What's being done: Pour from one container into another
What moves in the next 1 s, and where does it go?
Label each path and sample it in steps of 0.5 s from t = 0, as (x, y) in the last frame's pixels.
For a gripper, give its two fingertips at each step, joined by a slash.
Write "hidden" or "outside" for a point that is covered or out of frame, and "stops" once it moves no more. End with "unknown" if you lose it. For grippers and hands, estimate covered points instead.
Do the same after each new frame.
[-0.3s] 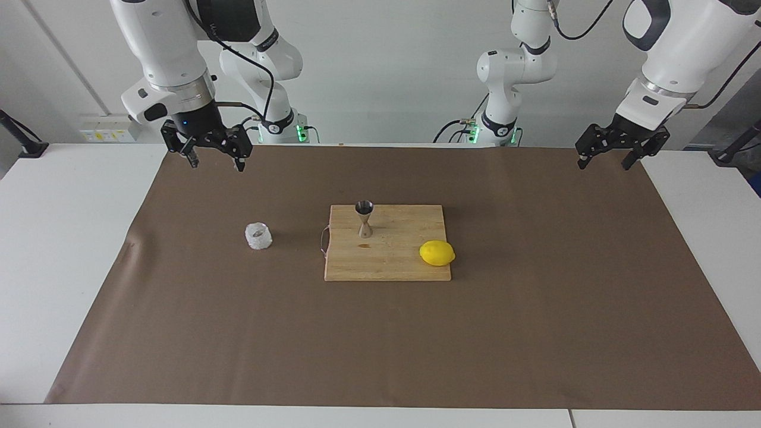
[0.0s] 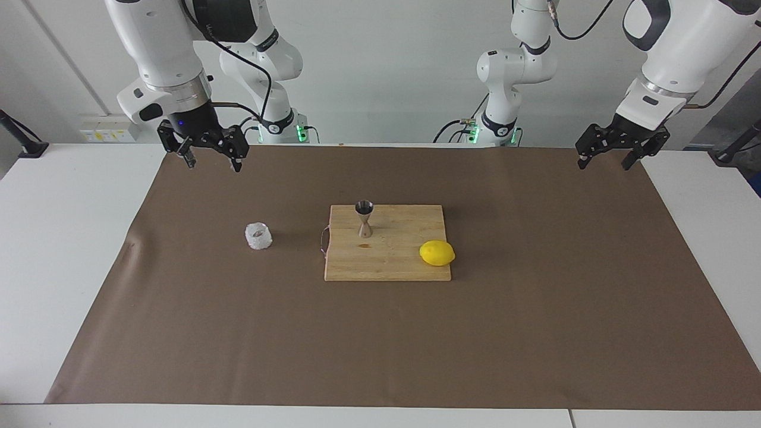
robot's right gripper: (195, 165)/(238, 169) (179, 157)/(221, 163) (179, 155)/(220, 161)

